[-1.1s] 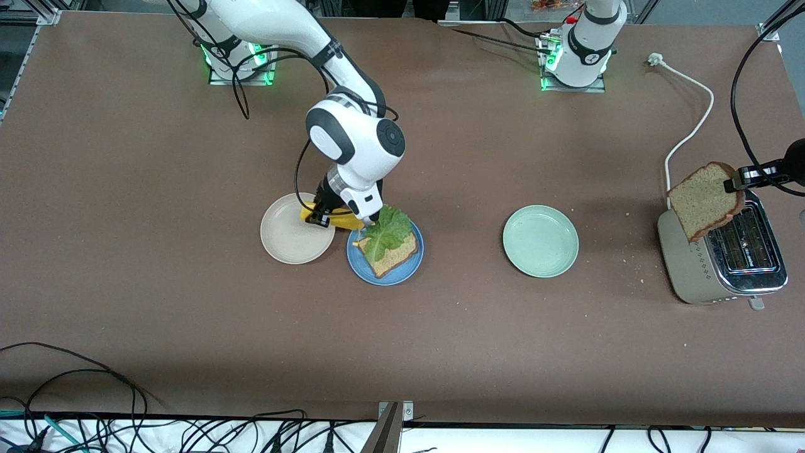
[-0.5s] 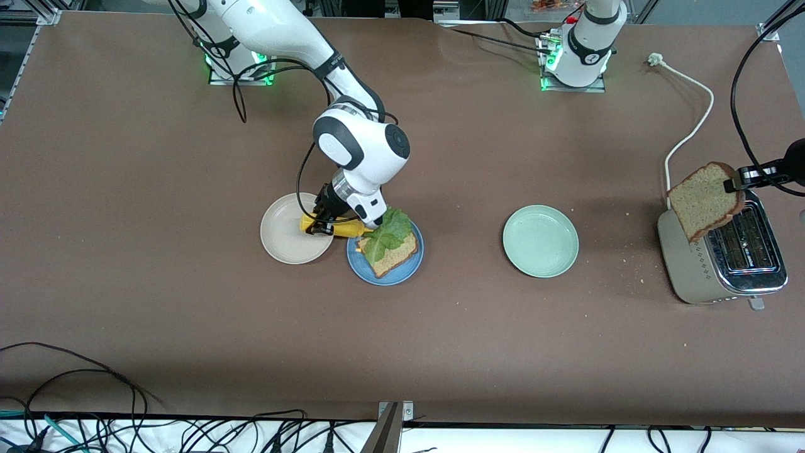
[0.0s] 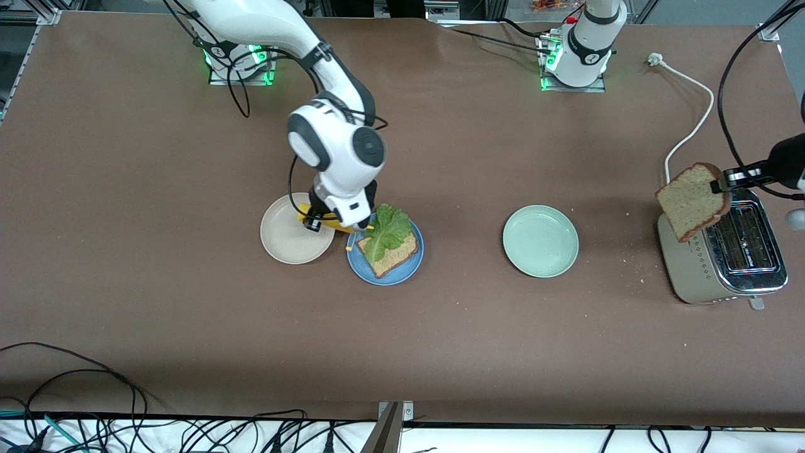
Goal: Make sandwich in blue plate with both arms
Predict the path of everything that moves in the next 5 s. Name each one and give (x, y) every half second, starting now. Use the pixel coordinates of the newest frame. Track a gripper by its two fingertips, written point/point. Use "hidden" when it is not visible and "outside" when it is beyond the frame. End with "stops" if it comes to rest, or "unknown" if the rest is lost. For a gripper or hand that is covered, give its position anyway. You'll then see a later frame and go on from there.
yellow mustard bottle: (324, 218) (312, 218) (264, 218) (240, 214) (233, 209) stops
bread slice: (693, 201) (615, 201) (524, 221) (439, 243) (386, 248) (378, 245) (378, 245) (379, 245) (384, 240) stops
robot's left gripper: (712, 187)/(716, 186) (637, 183)/(640, 182) (534, 204)/(536, 202) (436, 238)/(438, 236) (387, 232)/(389, 231) (375, 230)/(377, 229) (377, 233)/(379, 232) (396, 225)/(398, 223) (398, 224)/(407, 217) (401, 224)/(426, 205) (468, 219)/(499, 197)
robot's right gripper: (305, 224)/(309, 212) (279, 223)/(282, 210) (255, 225)/(255, 212) (239, 224)/(236, 212) (244, 218)/(239, 207) (240, 218)/(236, 207) (246, 221)/(242, 207) (233, 239)/(226, 211) (201, 240)/(193, 211) (153, 238)/(147, 202) (125, 220)/(135, 181)

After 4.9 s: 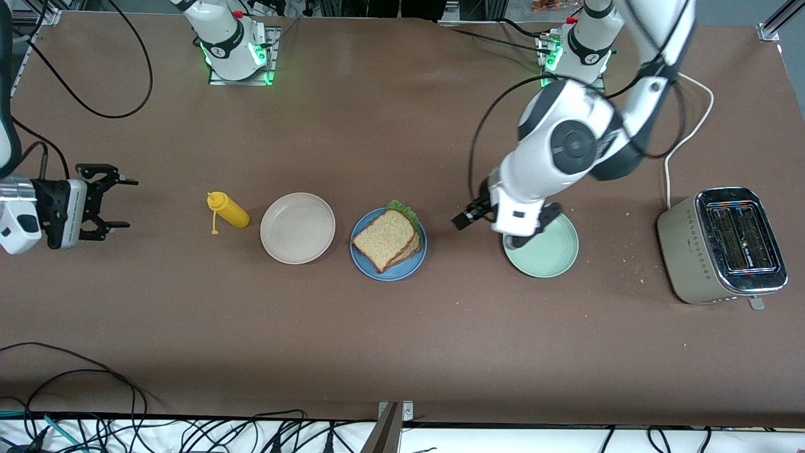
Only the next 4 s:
robot's left gripper: (455, 221)/(484, 198) (576, 210)/(615, 195) (661, 212)/(705, 207) (680, 209)/(728, 208) stops
robot's right gripper: (128, 223)/(135, 185) (110, 193)/(134, 160) (128, 162)/(170, 149) (99, 172)/(147, 170) (79, 178)/(128, 177) (86, 178)/(135, 176) (83, 175)/(134, 173) (102, 175)/(153, 170) (102, 173)/(153, 168)

